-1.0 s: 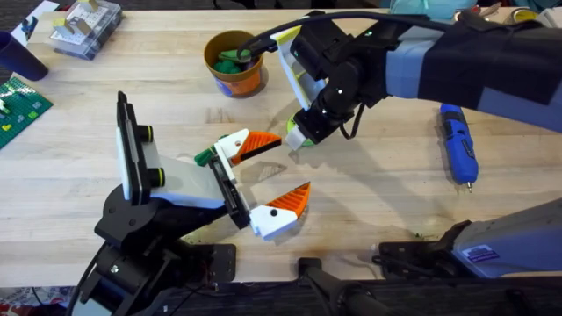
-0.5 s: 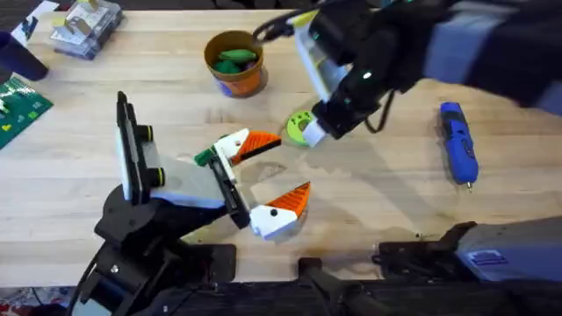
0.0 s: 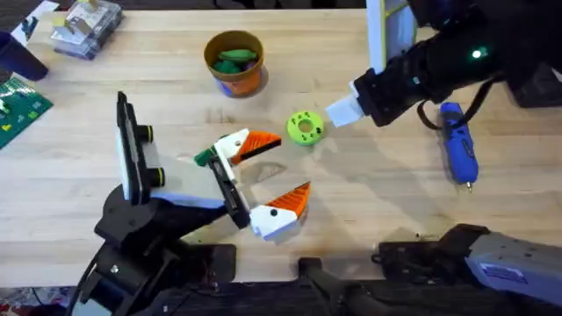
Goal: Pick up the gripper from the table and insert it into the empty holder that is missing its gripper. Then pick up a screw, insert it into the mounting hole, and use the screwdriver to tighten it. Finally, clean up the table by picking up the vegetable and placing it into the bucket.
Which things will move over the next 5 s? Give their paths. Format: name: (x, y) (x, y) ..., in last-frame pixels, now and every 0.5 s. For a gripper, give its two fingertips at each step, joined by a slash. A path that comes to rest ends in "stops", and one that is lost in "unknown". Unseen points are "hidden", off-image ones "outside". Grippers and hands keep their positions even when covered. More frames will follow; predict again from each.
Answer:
robot's right gripper: (334, 113)/(352, 101) (324, 119)/(341, 111) (311, 135)/(326, 127) (310, 137)/(322, 131) (309, 134)/(319, 128) (311, 136)/(320, 131) (309, 133)/(321, 126) (308, 133)/(319, 126) (310, 133)/(314, 130) (313, 132)/(313, 132) (317, 131)/(317, 131)

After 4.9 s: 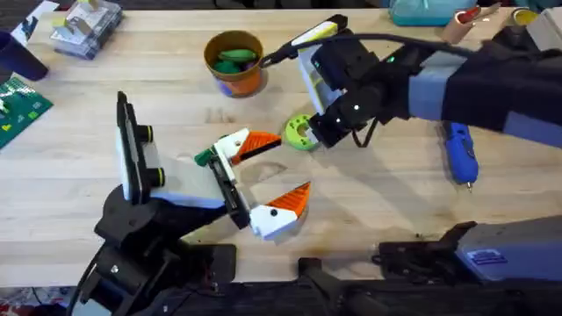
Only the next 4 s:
robot's right gripper: (316, 134)/(316, 134) (316, 106)/(316, 106) (260, 117)/(260, 117) (239, 120)/(239, 120) (237, 132)/(237, 132) (235, 133)/(235, 133) (234, 139)/(234, 139) stops

